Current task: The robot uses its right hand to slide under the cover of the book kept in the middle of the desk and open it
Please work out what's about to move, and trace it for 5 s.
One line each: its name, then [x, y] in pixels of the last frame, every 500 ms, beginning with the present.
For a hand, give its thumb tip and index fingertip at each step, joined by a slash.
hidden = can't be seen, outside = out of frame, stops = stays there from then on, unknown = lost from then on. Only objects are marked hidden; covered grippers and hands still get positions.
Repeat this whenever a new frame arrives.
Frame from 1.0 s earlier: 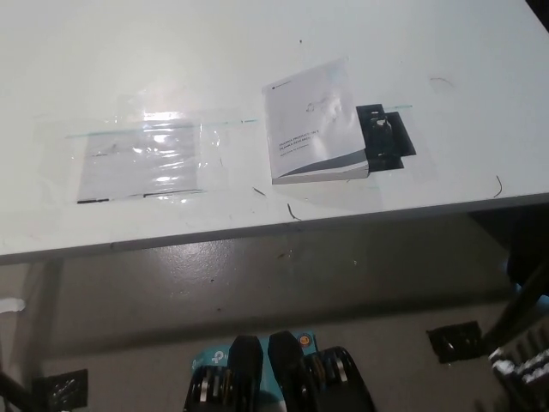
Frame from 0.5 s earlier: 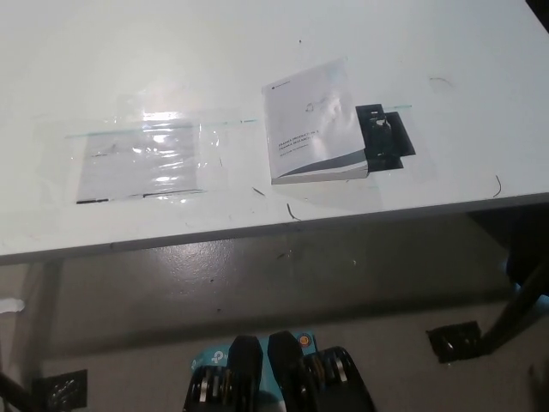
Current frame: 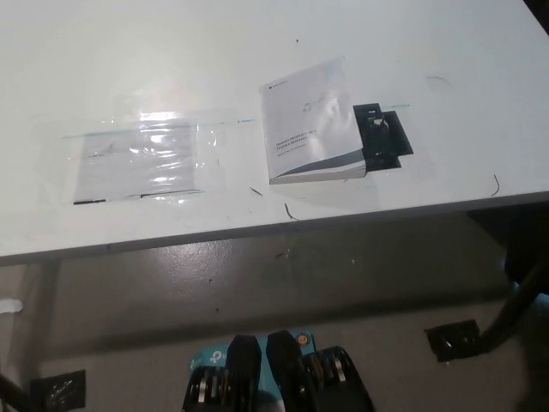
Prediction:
right black robot hand: outside [438, 52]/[495, 29] [405, 83]/[457, 63] [369, 100]/[417, 81] [346, 105]/[394, 86] [345, 107]/[393, 87] [344, 111]/[391, 92] [324, 119]/[379, 108] [310, 127]/[352, 116] [260, 121]/[303, 68] [229, 129]/[260, 44]

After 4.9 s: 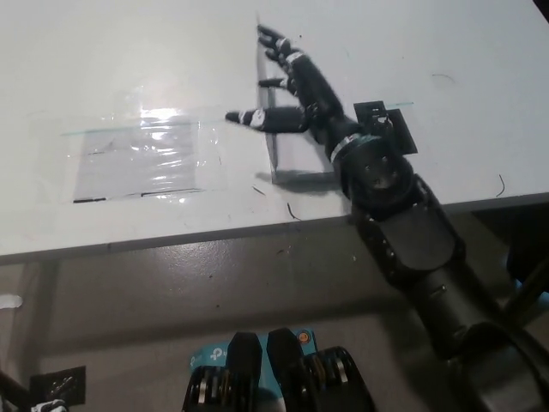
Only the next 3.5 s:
white paperback book: [311, 123] [296, 120] [276, 129] [273, 126] stops
right black robot hand: [227, 117]/[260, 28] [234, 180]/[258, 105] [228, 200]/[232, 118] [229, 206]/[211, 124] [243, 184]/[241, 89] [354, 156]/[390, 68] [435, 140]/[497, 58] outside
left black robot hand: outside [67, 391]/[70, 379] [64, 378]/[61, 364] [64, 375]/[59, 360] [72, 387]/[68, 377] outside outside outside

